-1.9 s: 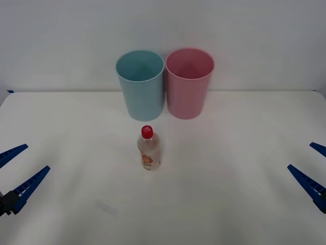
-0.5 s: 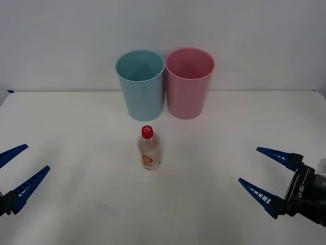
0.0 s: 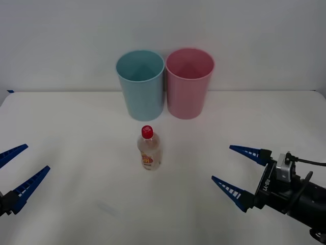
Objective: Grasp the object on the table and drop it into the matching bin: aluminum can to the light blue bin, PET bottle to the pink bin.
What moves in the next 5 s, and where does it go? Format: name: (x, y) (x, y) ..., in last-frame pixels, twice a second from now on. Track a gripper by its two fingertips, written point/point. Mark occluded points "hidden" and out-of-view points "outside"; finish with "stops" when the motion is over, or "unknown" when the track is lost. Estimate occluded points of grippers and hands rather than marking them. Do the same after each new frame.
PET bottle with red cap: (149, 149) (149, 149) (149, 149) (149, 149) (149, 149) (149, 149) (149, 149) (150, 148) (157, 148) (168, 141) (184, 112)
robot's right gripper: (215, 177)/(231, 149) (194, 176)/(209, 149) (173, 171)/(188, 145) (159, 168)/(175, 143) (152, 164)/(168, 138) (137, 162)/(153, 137) (135, 160)/(151, 136) (141, 150)/(146, 143) (148, 149)/(152, 143) (158, 143)/(162, 137) (169, 118)/(174, 113)

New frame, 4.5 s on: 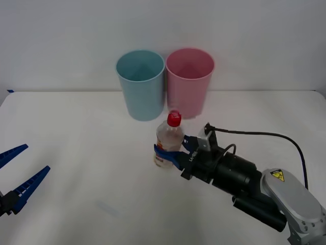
PET bottle with red cap: (169, 141) (185, 110) (201, 78) (210, 45) (206, 29) (198, 26) (195, 32) (191, 72) (190, 90) (191, 89) (191, 87)
robot's right gripper: (158, 142)/(163, 136) (170, 116)/(176, 111) (188, 80)/(194, 76) (197, 42)/(203, 38) (195, 29)/(200, 25) (189, 25)/(195, 22) (185, 26)/(195, 20) (176, 29)/(201, 16) (145, 39)/(167, 23) (135, 69)/(152, 47) (178, 100)/(190, 72)

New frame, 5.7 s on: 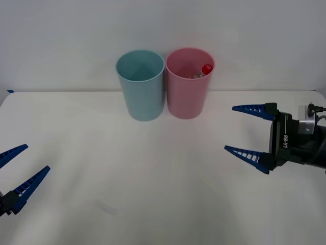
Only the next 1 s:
robot's right gripper: (229, 147)/(235, 112) (246, 169)/(254, 134) (258, 181)/(268, 146)

